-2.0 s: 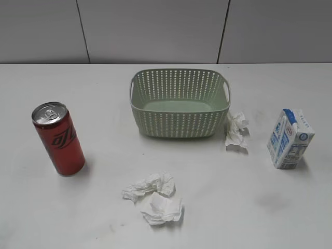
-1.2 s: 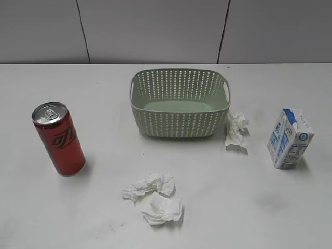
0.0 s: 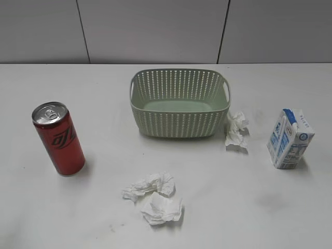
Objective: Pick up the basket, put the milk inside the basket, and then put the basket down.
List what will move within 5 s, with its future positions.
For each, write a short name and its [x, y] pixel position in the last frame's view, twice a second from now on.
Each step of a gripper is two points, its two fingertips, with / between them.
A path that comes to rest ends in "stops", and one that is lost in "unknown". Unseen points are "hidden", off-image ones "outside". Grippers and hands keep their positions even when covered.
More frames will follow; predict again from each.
green plastic basket: [180, 103] [180, 103] [180, 103] [180, 103] [180, 103] [180, 103] [181, 104] [186, 111] [188, 66] [188, 108] [187, 149]
robot's left gripper: outside outside outside [86, 36]/[114, 38] [121, 94]/[145, 95] [130, 104]/[152, 104] [138, 107]/[147, 107] [145, 114]/[145, 114] [140, 76]/[141, 76] [137, 92]/[137, 92] [124, 153]/[125, 153]

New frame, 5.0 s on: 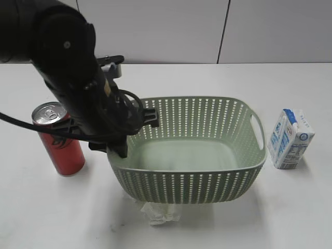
green plastic basket: [187, 149] [185, 147] [180, 146] [184, 143] [188, 141] [191, 137] [193, 135] [193, 135] [192, 135] [188, 136] [190, 132]
blue and white milk carton: [290, 139] [290, 139] [290, 139] [291, 139] [292, 139] [299, 143] [318, 91] [273, 75] [226, 84] [219, 114] [213, 121]
robot's left gripper: [124, 153]/[125, 153] [123, 150]/[123, 150] [119, 146]/[120, 146] [120, 146]/[120, 146] [124, 147]/[124, 147] [130, 141]/[130, 141] [131, 140]/[132, 140] [131, 140]/[132, 139] [131, 140]/[131, 140] [127, 138]/[127, 138] [131, 133]/[131, 133]
robot's right gripper: outside outside outside [296, 115]/[327, 115] [279, 139]/[306, 138] [288, 141]/[303, 140] [319, 77]/outside [276, 47]/[295, 45] [200, 94]/[217, 90] [205, 112]/[220, 105] [199, 118]/[214, 110]

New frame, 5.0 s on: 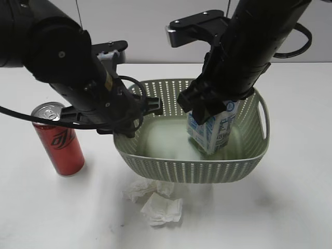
green plastic basket: [191, 131] [179, 144] [182, 142] [182, 130] [173, 104] [174, 95] [175, 105] [177, 106] stops
blue and white milk carton: [214, 119] [206, 146] [208, 142] [207, 129] [196, 101] [195, 91] [193, 102] [197, 100] stops
robot's left gripper: [131, 134]/[131, 134] [120, 138]/[120, 138] [122, 138]/[122, 138] [129, 131]/[130, 131] [108, 111]/[108, 111] [126, 95]/[127, 95] [132, 108]/[132, 108] [125, 106]/[149, 102] [96, 30]/[127, 27] outside outside
robot's right gripper: [199, 118]/[214, 110] [189, 118]/[218, 103] [252, 69]/[286, 59] outside outside outside stops

